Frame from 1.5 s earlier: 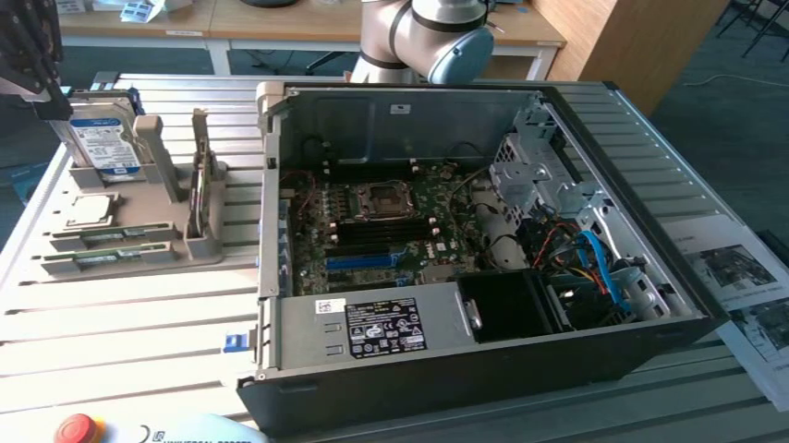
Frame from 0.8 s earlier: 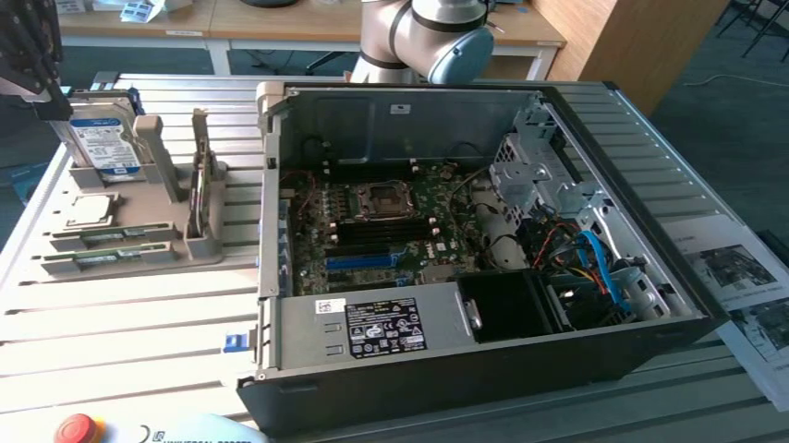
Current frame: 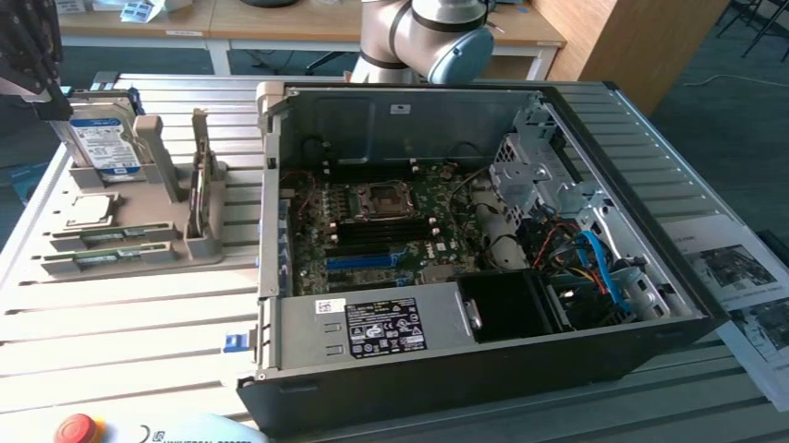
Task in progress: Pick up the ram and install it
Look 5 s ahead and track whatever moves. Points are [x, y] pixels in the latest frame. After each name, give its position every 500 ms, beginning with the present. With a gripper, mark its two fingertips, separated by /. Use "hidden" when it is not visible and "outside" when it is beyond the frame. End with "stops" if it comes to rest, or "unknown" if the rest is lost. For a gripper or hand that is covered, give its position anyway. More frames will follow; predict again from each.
gripper: [63, 122]/[63, 122] [63, 122]/[63, 122] [65, 118]/[60, 126] [67, 116]/[59, 129] [69, 121]/[62, 133] [72, 126]/[65, 138] [76, 133]/[69, 145] [79, 139]/[73, 152] [83, 146]/[77, 158] [87, 152]/[81, 165] [90, 158]/[84, 170]

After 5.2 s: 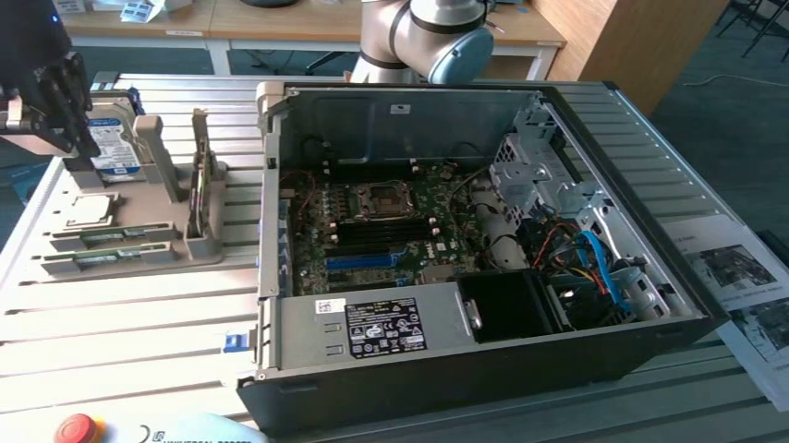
gripper: [91, 159]/[85, 172] [94, 165]/[88, 177] [96, 169]/[91, 182] [99, 174]/[94, 187] [102, 180]/[98, 192] [105, 185]/[101, 197] [108, 189]/[103, 202] [109, 192]/[105, 205] stops

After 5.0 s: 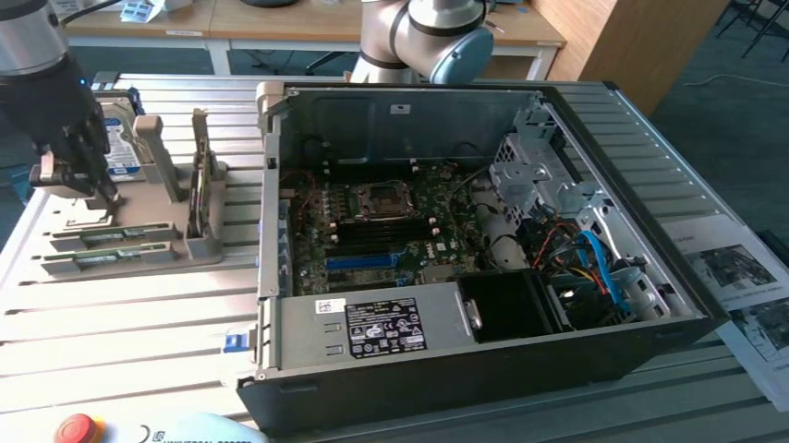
gripper: [108, 197]/[104, 209] [108, 197]/[104, 210] [110, 200]/[106, 213] [112, 204]/[108, 216] [112, 205]/[108, 217] [112, 207]/[108, 219] [111, 209]/[107, 221] [112, 210]/[108, 223] [115, 215]/[111, 228] [117, 220]/[113, 232] [120, 224]/[116, 236]

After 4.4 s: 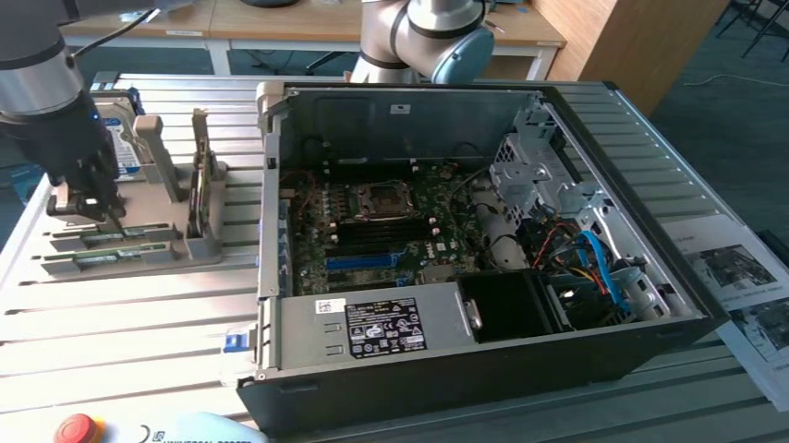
gripper: [117, 219]/[113, 231] [119, 223]/[115, 235] [120, 225]/[117, 238] [120, 225]/[117, 238] [120, 228]/[116, 241] [119, 229]/[115, 242] [119, 229]/[116, 242] [119, 229]/[116, 242] [119, 232]/[116, 244] [120, 236]/[117, 248] [121, 238]/[118, 251]

